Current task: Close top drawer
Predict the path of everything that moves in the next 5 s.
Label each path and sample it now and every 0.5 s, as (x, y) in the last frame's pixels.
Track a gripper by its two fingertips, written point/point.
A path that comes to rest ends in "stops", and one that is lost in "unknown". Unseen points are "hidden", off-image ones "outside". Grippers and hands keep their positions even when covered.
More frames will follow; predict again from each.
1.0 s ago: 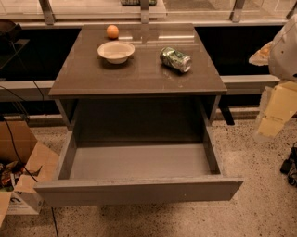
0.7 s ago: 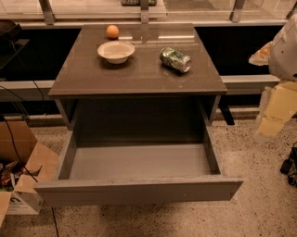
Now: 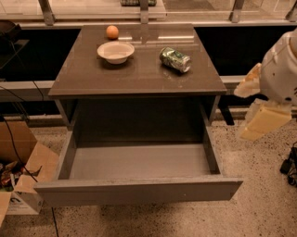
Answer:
gray top drawer: (139, 152) (139, 152) (139, 152) (139, 152) (139, 152) (139, 152) (139, 151) (139, 147) (139, 140) (139, 137) (139, 132)
robot gripper with yellow fingers: (235, 93)/(242, 138) (215, 129)/(216, 144) (195, 150)/(196, 158) (192, 154)/(192, 162) (182, 168)/(183, 175) (185, 183)/(186, 191) (184, 189)/(185, 196) (183, 187)/(184, 193) (181, 179)/(182, 185) (178, 173)/(179, 178) (177, 166)/(179, 171)

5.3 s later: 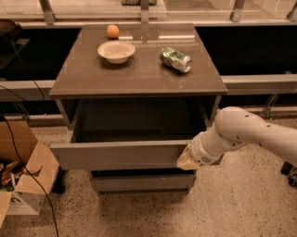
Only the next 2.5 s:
gray top drawer: (139, 129) (139, 121) (139, 119) (139, 119) (139, 118) (139, 116)
robot gripper with yellow fingers: (177, 162)/(179, 167) (177, 157)/(179, 162) (176, 145)/(177, 149) (174, 144)/(176, 148) (174, 141)/(175, 145) (173, 139)/(174, 143)

